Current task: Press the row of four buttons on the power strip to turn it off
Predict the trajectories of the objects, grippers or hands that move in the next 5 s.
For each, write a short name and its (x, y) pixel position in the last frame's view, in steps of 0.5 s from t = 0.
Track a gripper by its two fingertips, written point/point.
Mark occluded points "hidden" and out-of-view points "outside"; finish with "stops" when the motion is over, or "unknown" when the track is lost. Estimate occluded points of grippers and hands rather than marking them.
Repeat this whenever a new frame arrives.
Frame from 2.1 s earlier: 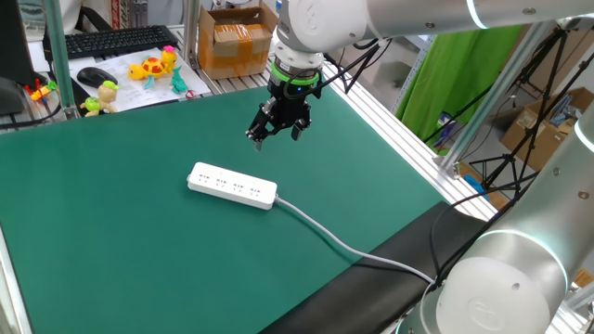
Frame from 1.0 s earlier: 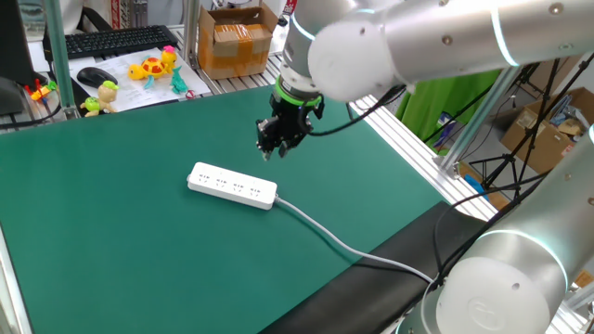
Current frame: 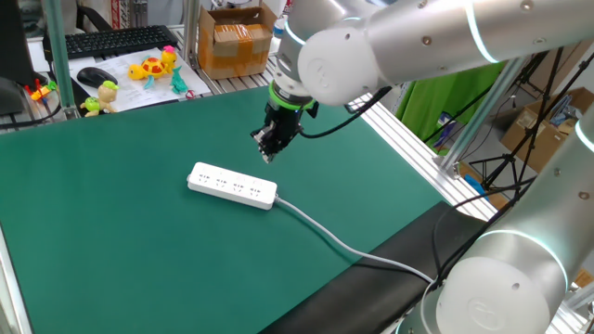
gripper: (266, 160)/(266, 160) (260, 152)/(260, 152) (255, 151)/(258, 149) (251, 157)/(264, 149) (251, 161)/(273, 148) (256, 168)/(277, 155) (256, 174)/(277, 161) (255, 176)/(277, 163) (255, 176)/(277, 164) (255, 175)/(277, 164) (253, 182)/(275, 170)

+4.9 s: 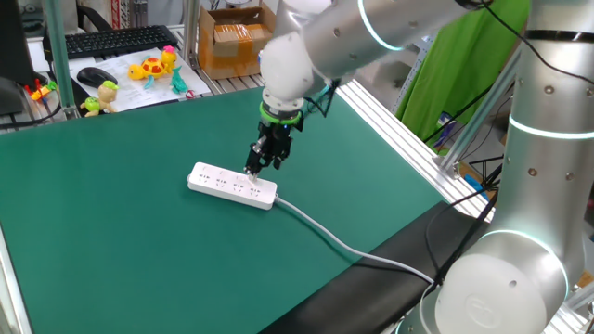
gripper: (253, 181)/(275, 170) (253, 182)/(276, 170) (256, 181)/(278, 169) (257, 182)/(278, 169) (258, 183)/(279, 170) (257, 184)/(278, 170) (258, 184)/(279, 170) (256, 182)/(277, 169) (249, 181)/(271, 168) (243, 179)/(265, 166) (240, 180)/(263, 167)

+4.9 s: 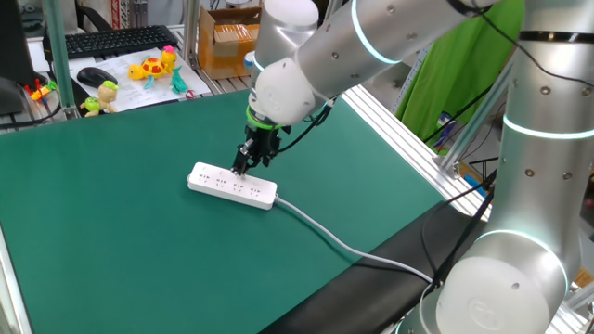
gripper: (241, 179)/(264, 167) (242, 179)/(264, 166) (238, 173)/(261, 161) (232, 174)/(256, 163) (226, 174)/(251, 162) (225, 174)/(249, 163) (226, 174)/(250, 163) (221, 171)/(246, 160) (218, 173)/(244, 162) (213, 172)/(239, 161) (211, 169)/(237, 159)

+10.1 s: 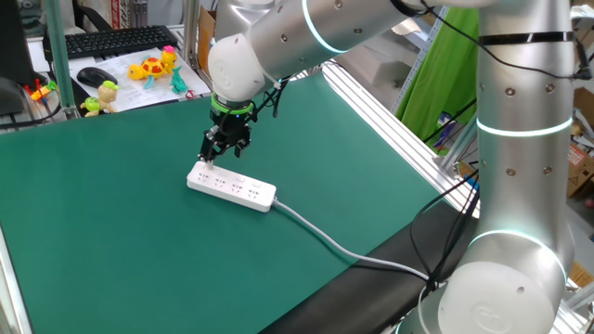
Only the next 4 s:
gripper: (209, 168)/(234, 158) (207, 169)/(232, 158) (206, 171)/(231, 160) (207, 170)/(233, 159) (209, 168)/(233, 156) (208, 169)/(232, 157) (210, 167)/(234, 155) (216, 160)/(242, 149) (232, 150)/(257, 144)

